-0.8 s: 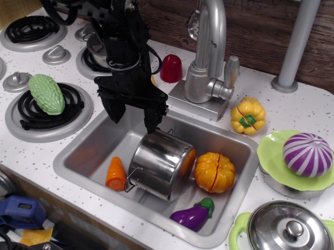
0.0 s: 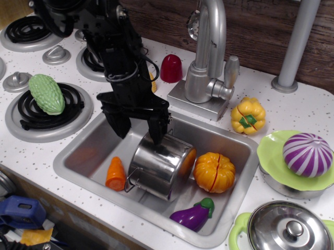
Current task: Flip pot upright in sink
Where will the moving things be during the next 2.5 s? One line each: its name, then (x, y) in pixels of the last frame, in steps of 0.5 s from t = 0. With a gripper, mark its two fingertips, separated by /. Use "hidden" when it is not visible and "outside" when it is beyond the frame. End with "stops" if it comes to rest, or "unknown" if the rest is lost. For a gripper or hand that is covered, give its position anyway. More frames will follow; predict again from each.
steel pot: (161, 165) (161, 165) (163, 168) (171, 173) (145, 166) (137, 165)
orange toy carrot: (116, 174) (116, 174) (116, 174) (116, 174) (106, 173) (100, 171)
black robot gripper: (123, 138)/(157, 144) (128, 149)/(160, 148) (139, 158)/(165, 155) (158, 162)/(175, 161) (151, 160)/(162, 161) (147, 162)/(160, 164)

